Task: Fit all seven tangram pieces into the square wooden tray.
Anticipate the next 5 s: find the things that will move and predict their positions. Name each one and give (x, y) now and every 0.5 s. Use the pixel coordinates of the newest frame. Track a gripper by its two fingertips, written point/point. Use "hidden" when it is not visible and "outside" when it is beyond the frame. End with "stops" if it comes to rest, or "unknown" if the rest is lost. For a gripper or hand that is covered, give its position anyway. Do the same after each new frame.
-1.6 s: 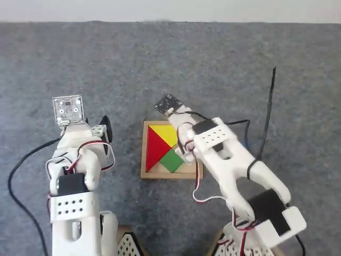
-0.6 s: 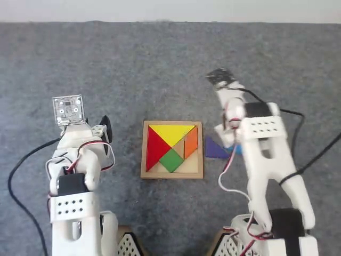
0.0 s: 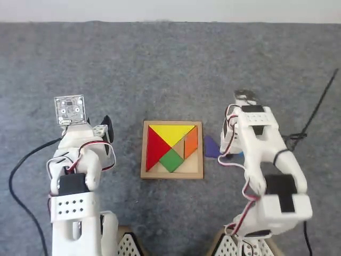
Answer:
small blue triangle: (239, 147) (242, 145) (245, 142) hidden (249, 140) (246, 140) hidden hidden (238, 139) (214, 139) (198, 146)
left gripper: (89, 118)/(107, 116) (89, 118)/(107, 116) (89, 118)/(107, 116) (89, 118)/(107, 116) (89, 118)/(107, 116) (89, 118)/(107, 116) (89, 118)/(107, 116) (89, 118)/(107, 116) (89, 118)/(107, 116) (71, 116)/(88, 111) (58, 125)/(75, 119)
right gripper: (229, 155)/(235, 154) (231, 150)/(251, 149) (234, 147)/(261, 142) (236, 150)/(251, 132) (241, 140)/(256, 130) (235, 135)/(252, 129) (237, 142)/(251, 131) (241, 146)/(251, 133) (232, 142)/(243, 133) (206, 138)/(217, 132) (191, 147)/(201, 139)

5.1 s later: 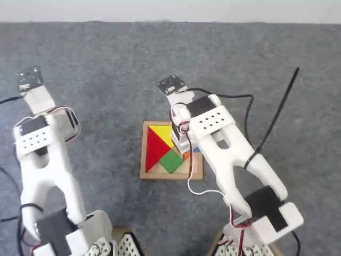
small blue triangle: (196, 147) (187, 151) (178, 156) (169, 159) (163, 161) (157, 162) (153, 163) (153, 164) (153, 165) (153, 167) (153, 169)
left gripper: (56, 128)/(72, 121) (50, 132)/(65, 124) (44, 135)/(58, 126) (39, 138)/(53, 128) stops
right gripper: (188, 149)/(199, 141) (179, 151)/(191, 145) (170, 154)/(182, 150) (164, 155)/(176, 152) (168, 149)/(179, 144) (171, 143)/(182, 137) (171, 144)/(180, 137) (166, 154)/(173, 148) (162, 162)/(167, 157) (163, 163)/(168, 159) (168, 168)/(173, 164)

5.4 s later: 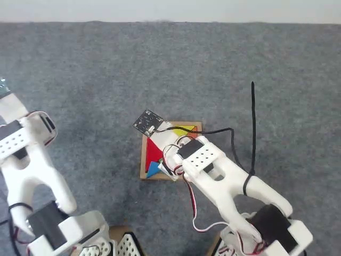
small blue triangle: (153, 169) (153, 169) hidden hidden hidden hidden (155, 167) (156, 168) (158, 169) stops
left gripper: (38, 137)/(52, 127) (38, 137)/(52, 127) (38, 137)/(52, 127) (38, 137)/(52, 127) (38, 137)/(52, 127) (38, 137)/(52, 127) (38, 137)/(52, 127) (38, 137)/(52, 127) (38, 137)/(52, 127) (38, 137)/(52, 127) (48, 132)/(63, 124)
right gripper: (171, 170)/(176, 166) (164, 178)/(168, 173) (162, 180)/(166, 175) (161, 182)/(164, 177) (156, 180)/(160, 175) (153, 175)/(157, 170) (149, 167)/(154, 162) (150, 164)/(154, 159) (154, 166)/(158, 161) (158, 167)/(162, 162) (176, 162)/(180, 158)

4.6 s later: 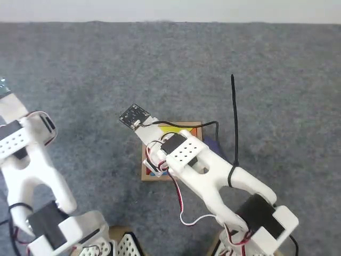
purple triangle: (212, 150) hidden hidden (212, 150) hidden hidden hidden (231, 169) (230, 167) (230, 164) (231, 163)
left gripper: (38, 137)/(52, 127) (51, 131)/(66, 124) (64, 125)/(80, 120) (78, 122)/(95, 119) (84, 122)/(101, 119) stops
right gripper: (159, 167)/(163, 163) (180, 161)/(185, 157) (201, 154)/(206, 151) (210, 153)/(216, 151) (207, 153)/(213, 151) (210, 156)/(215, 154) (221, 160)/(227, 158) (232, 164)/(238, 162) (233, 172)/(238, 169) (237, 173)/(242, 170) (252, 145)/(257, 143)

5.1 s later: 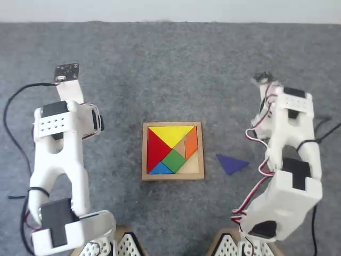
purple triangle: (231, 163) (231, 163) (231, 163) (231, 163) (226, 143) (225, 142) (223, 143) (220, 150) (218, 159) (215, 167) (217, 170)
right gripper: (255, 138)/(261, 137) (230, 154)/(235, 153) (246, 166)/(251, 165) (236, 171)/(241, 170) (238, 150)/(245, 149) (233, 141)/(245, 139) (220, 136)/(234, 143) (216, 141)/(228, 147) (214, 148)/(225, 150) (212, 155)/(222, 152) (211, 160)/(220, 157)

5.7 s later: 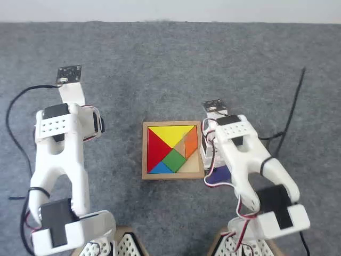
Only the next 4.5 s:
purple triangle: (219, 174) (228, 172) hidden hidden (222, 171) (226, 162) stops
right gripper: (211, 167)/(218, 165) (223, 165)/(228, 162) (223, 177)/(226, 172) (223, 179)/(225, 173) (222, 177)/(224, 171) (235, 158)/(239, 154) (231, 151)/(235, 147) (232, 149)/(237, 146) (234, 156)/(239, 153) (235, 159)/(240, 157)

